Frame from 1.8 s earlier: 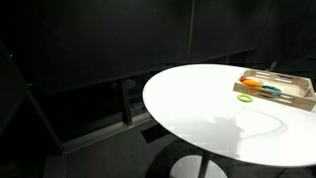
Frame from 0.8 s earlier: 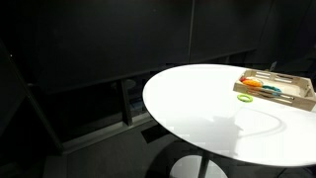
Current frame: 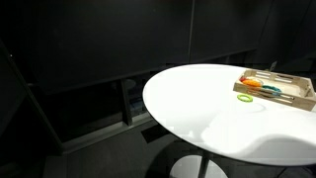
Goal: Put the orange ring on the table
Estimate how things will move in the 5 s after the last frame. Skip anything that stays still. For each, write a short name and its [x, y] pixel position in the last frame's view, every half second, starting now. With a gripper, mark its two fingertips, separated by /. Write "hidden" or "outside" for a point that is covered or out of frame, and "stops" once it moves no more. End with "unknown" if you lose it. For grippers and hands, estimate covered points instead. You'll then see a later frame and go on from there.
gripper: outside outside/[307, 8] [305, 13]/[281, 15] [302, 16]/[279, 18] [297, 22]/[274, 23] [277, 39]/[256, 39] [270, 55]/[251, 56] [272, 56]/[252, 58] [269, 63]/[249, 65] [262, 71]/[244, 74] [260, 78]/[243, 81]

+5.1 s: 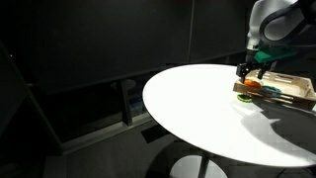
orange ring: [252, 85] [252, 85] [253, 86] [252, 83] [252, 80] [248, 71] [244, 77] [241, 84] [240, 91] [238, 97] [238, 97]
gripper: [259, 79]/[243, 82] [260, 80]/[244, 84] [257, 82]/[248, 84] [253, 82]/[251, 82] [253, 76]/[251, 76] [250, 67]/[249, 67] [245, 71]/[244, 71] [247, 79]/[246, 80] [254, 80]/[243, 81] [262, 75]/[243, 78] [276, 66]/[257, 70]

